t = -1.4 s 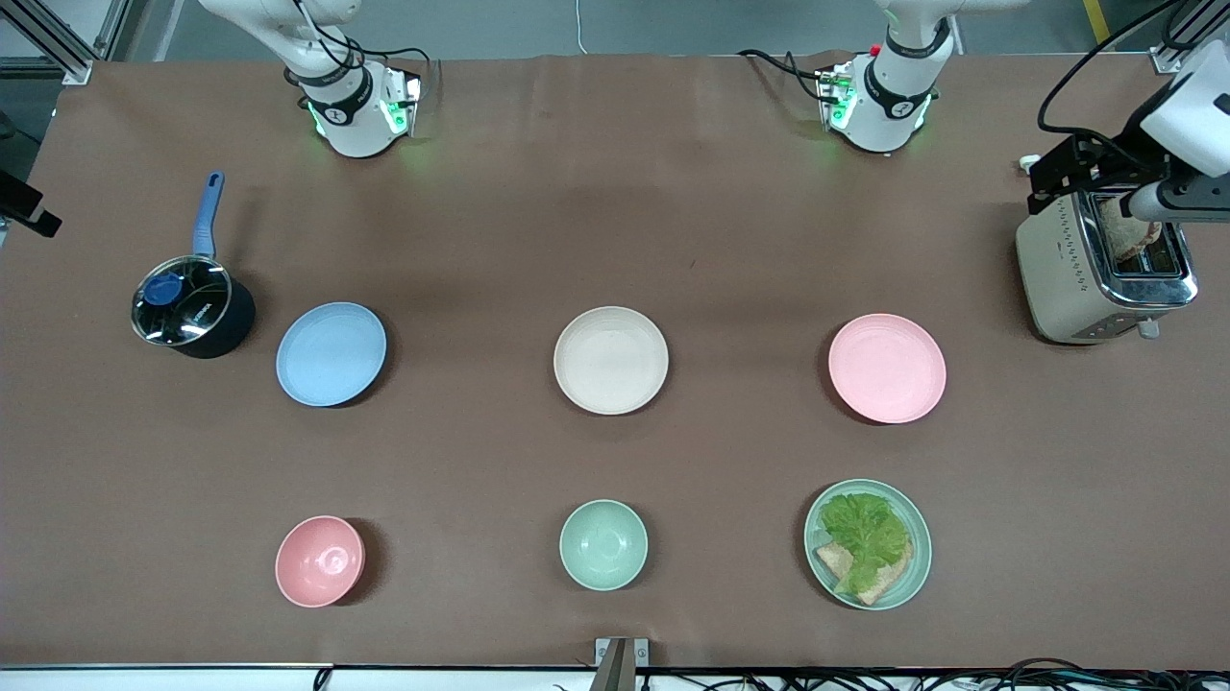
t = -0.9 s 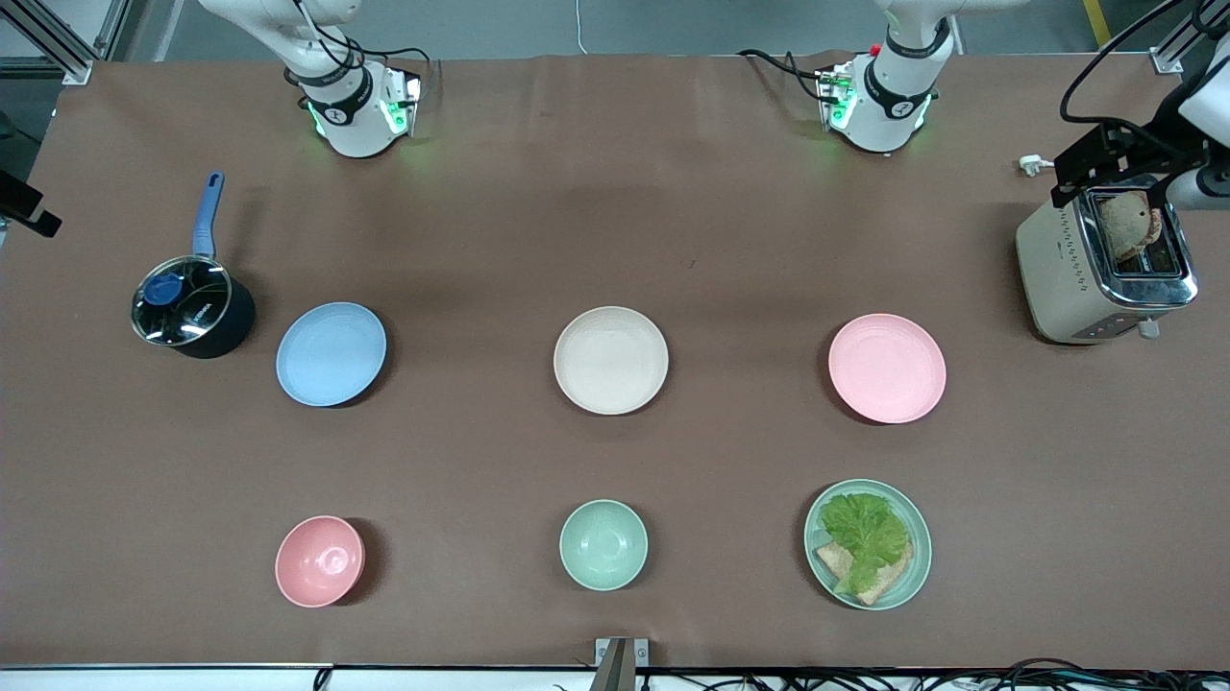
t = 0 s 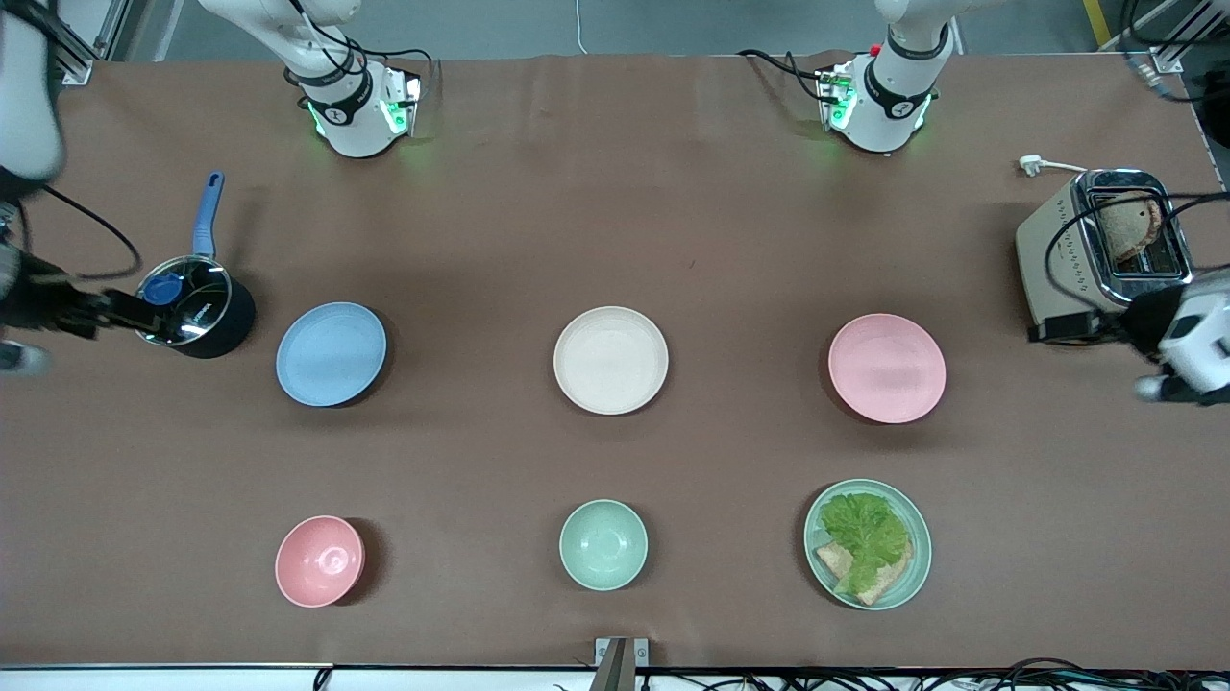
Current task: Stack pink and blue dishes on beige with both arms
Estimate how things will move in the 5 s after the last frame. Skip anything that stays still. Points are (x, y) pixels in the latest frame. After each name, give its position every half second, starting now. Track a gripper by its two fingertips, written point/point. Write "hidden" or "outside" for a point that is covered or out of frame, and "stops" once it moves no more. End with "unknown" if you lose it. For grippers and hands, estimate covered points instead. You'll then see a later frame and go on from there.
pink plate: (886, 367) (886, 367) (886, 367) (886, 367) (827, 359) (765, 350) (669, 346) (627, 350) (616, 354) stops
blue plate: (331, 353) (331, 353) (331, 353) (331, 353) (330, 355) (329, 357) (278, 352) (324, 363) (402, 366) (502, 359) (573, 345)
robot's left gripper: (1034, 334)/(1085, 336) (956, 365)/(996, 372) (927, 383)/(960, 389) (925, 379)/(945, 384) (933, 384)/(936, 384) (852, 364)/(855, 365) (720, 342)/(723, 342) (673, 349)/(676, 349) (670, 351)/(673, 352) (665, 358)/(683, 359) (750, 378)/(808, 372)
robot's right gripper: (94, 329)/(159, 329) (191, 376)/(241, 365) (238, 387)/(276, 374) (268, 380)/(297, 370) (287, 377)/(298, 373) (293, 374)/(294, 373) (220, 362)/(223, 361) (257, 365)/(259, 365) (337, 365)/(340, 365) (442, 354)/(445, 354) (518, 338)/(521, 338)

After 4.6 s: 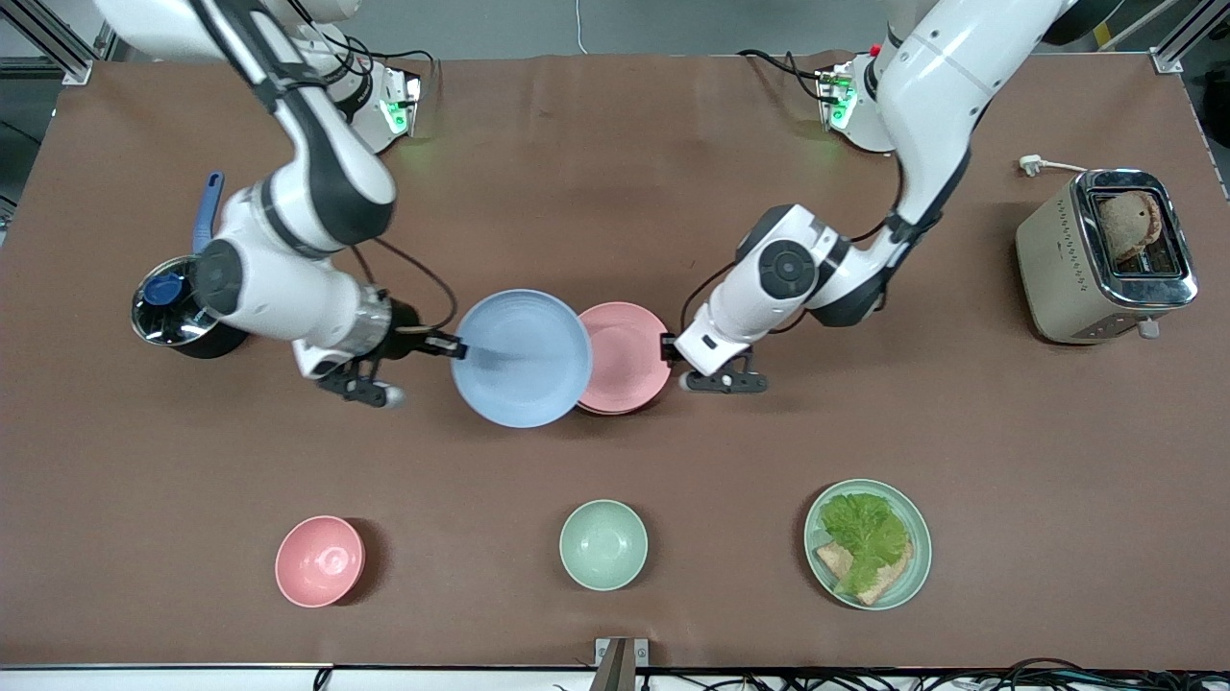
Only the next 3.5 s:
blue plate: (521, 357) (585, 342) (612, 345) stops
robot's left gripper: (668, 362)/(693, 363) (781, 378)/(842, 370) (954, 335)/(1027, 319) (1044, 259)/(1135, 254) (1058, 221)/(1143, 217) (1058, 230)/(1144, 226) (1076, 228)/(1162, 224) (1046, 228)/(1136, 227)
robot's right gripper: (459, 352)/(461, 353) (527, 335)/(530, 336) (558, 339)/(561, 339) (560, 343)/(562, 343) (562, 342)/(565, 343) (543, 351)/(564, 354) (443, 343)/(493, 349) (227, 321)/(288, 333)

